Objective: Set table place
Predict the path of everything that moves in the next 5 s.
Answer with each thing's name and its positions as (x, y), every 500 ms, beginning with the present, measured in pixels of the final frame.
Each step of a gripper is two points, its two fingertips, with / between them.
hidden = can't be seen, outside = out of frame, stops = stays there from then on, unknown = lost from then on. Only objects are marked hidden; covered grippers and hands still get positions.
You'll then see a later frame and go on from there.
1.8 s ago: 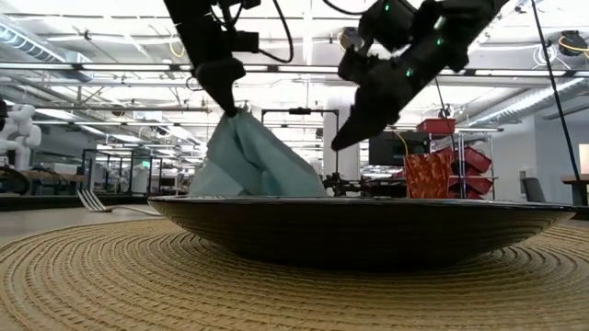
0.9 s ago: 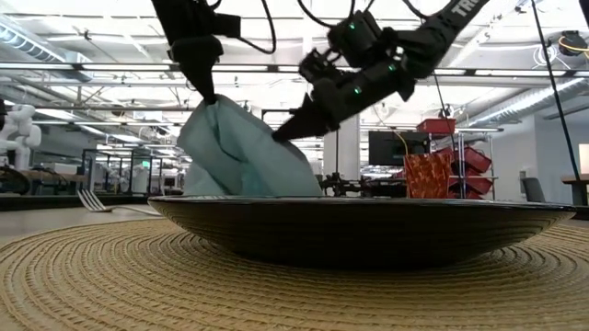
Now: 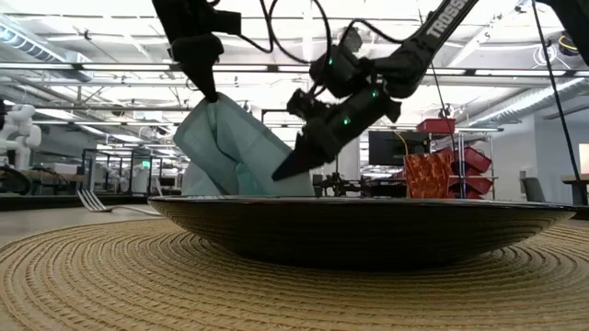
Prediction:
light teal cloth napkin: (242, 159) (232, 156) (231, 159) (224, 172) (217, 188) (231, 180) (246, 164) (251, 161) (253, 161) stops
robot's left gripper: (214, 101)/(214, 101) (199, 84)/(199, 84) (195, 83)/(195, 83) (190, 84)/(190, 84) (184, 85)/(184, 85) (169, 121)/(170, 123) (187, 145)/(191, 148) (192, 135)/(197, 136) (186, 146)/(189, 146) (185, 173)/(186, 180) (181, 173)/(181, 175)
robot's right gripper: (272, 179)/(273, 179) (299, 200)/(299, 200) (304, 197)/(304, 197) (310, 201)/(310, 201) (322, 207)/(322, 207) (314, 169)/(314, 169) (320, 122)/(320, 122) (322, 112)/(322, 112) stops

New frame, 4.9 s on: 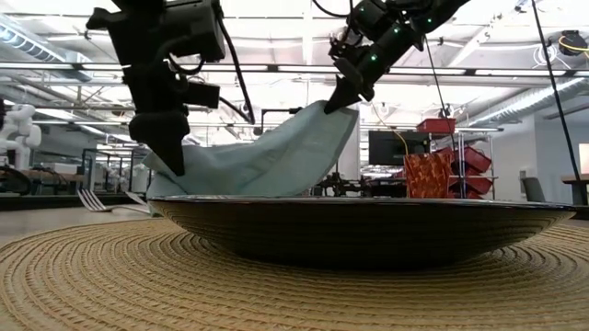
light teal cloth napkin: (256, 165) (262, 146) (268, 127) (274, 109) (283, 100) (291, 91) (297, 82) (294, 72) (291, 86) (293, 110) (295, 116)
robot's left gripper: (181, 172)/(181, 175) (172, 166)/(172, 166) (184, 83)/(184, 83) (195, 22)/(195, 22) (190, 11)/(190, 11) outside outside outside outside (206, 28)/(206, 28) (184, 58)/(184, 58)
robot's right gripper: (324, 113)/(324, 113) (326, 110)/(326, 110) (321, 60)/(321, 60) (340, 16)/(340, 16) outside outside outside outside outside (357, 10)/(357, 10) (381, 38)/(381, 38)

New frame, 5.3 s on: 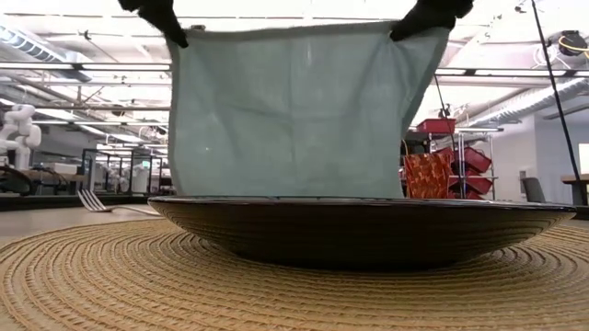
light teal cloth napkin: (296, 120) (307, 91) (322, 70) (330, 35) (328, 68) (317, 105) (306, 133) (307, 149) (304, 158) (276, 182) (282, 186)
robot's left gripper: (186, 47)/(186, 47) outside outside outside outside outside (201, 48)/(201, 48) (224, 73)/(224, 73) (219, 84)/(224, 91) (213, 81)/(222, 96) (230, 69)/(241, 81)
robot's right gripper: (390, 39)/(390, 39) outside outside outside outside outside (385, 42)/(385, 42) (369, 68)/(369, 68) (372, 83)/(376, 83) (368, 80)/(375, 80) (359, 73)/(366, 74)

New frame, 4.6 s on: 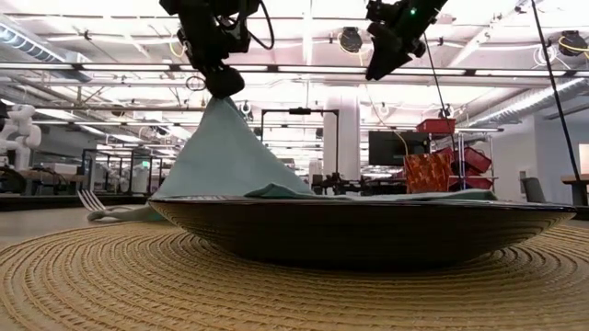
light teal cloth napkin: (276, 182) (285, 187) (293, 193) (299, 197) (299, 197) (299, 197) (297, 197) (292, 197) stops
robot's left gripper: (213, 81)/(222, 96) (225, 70)/(236, 82) (232, 103)/(243, 106) (184, 132)/(189, 121) (120, 167)/(117, 160) (129, 193)/(129, 193) (119, 236)/(119, 236) (68, 239)/(68, 239) (40, 243)/(40, 243) (42, 237)/(42, 237) (49, 236)/(49, 236)
robot's right gripper: (366, 79)/(373, 79) (359, 72)/(365, 74) (356, 69)/(362, 71) (354, 61)/(357, 68) (355, 54)/(357, 62) (349, 49)/(351, 57) (351, 50)/(352, 58) (351, 50)/(352, 58) (379, 91)/(377, 100) (420, 147)/(415, 158) (458, 152)/(462, 160)

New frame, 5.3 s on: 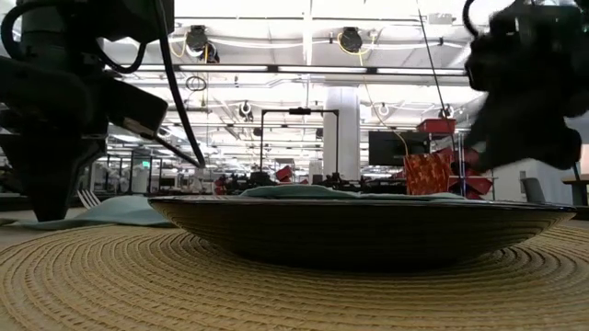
light teal cloth napkin: (289, 197) (289, 197) (289, 197) (289, 197) (291, 196) (297, 195) (308, 192) (313, 192) (318, 196) stops
robot's left gripper: (53, 236)/(53, 236) (60, 235)/(60, 235) (53, 235)/(53, 235) (53, 235)/(53, 235) (49, 236)/(49, 236) (32, 238)/(32, 238) (26, 239)/(26, 239) outside outside outside outside
robot's right gripper: (460, 151)/(469, 171) (451, 150)/(463, 172) (440, 178)/(455, 201) (440, 195)/(455, 214) (443, 206)/(444, 207) (452, 170)/(452, 170) (508, 168)/(508, 168) (542, 159)/(542, 159) outside outside outside

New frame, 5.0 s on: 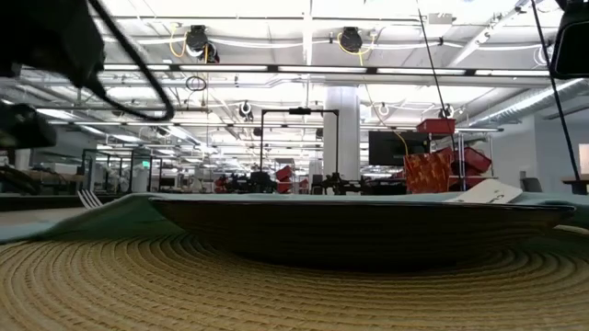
robot's left gripper: outside (210, 65)/(207, 61) (217, 71)/(221, 73) (191, 133)/(194, 136) (214, 134)/(216, 135) (237, 128)/(239, 128) (251, 159)/(259, 158) (297, 181)/(308, 178) (299, 183)/(311, 180) (302, 198)/(315, 196) (299, 210)/(311, 209)
robot's right gripper: outside (506, 142)/(505, 164) (451, 111)/(454, 125) (443, 66)/(444, 80) (476, 68)/(470, 89) (505, 48)/(489, 77) (412, 91)/(411, 112) (410, 127)/(401, 141) (466, 73)/(429, 87) (495, 60)/(448, 74) (499, 57)/(450, 71)

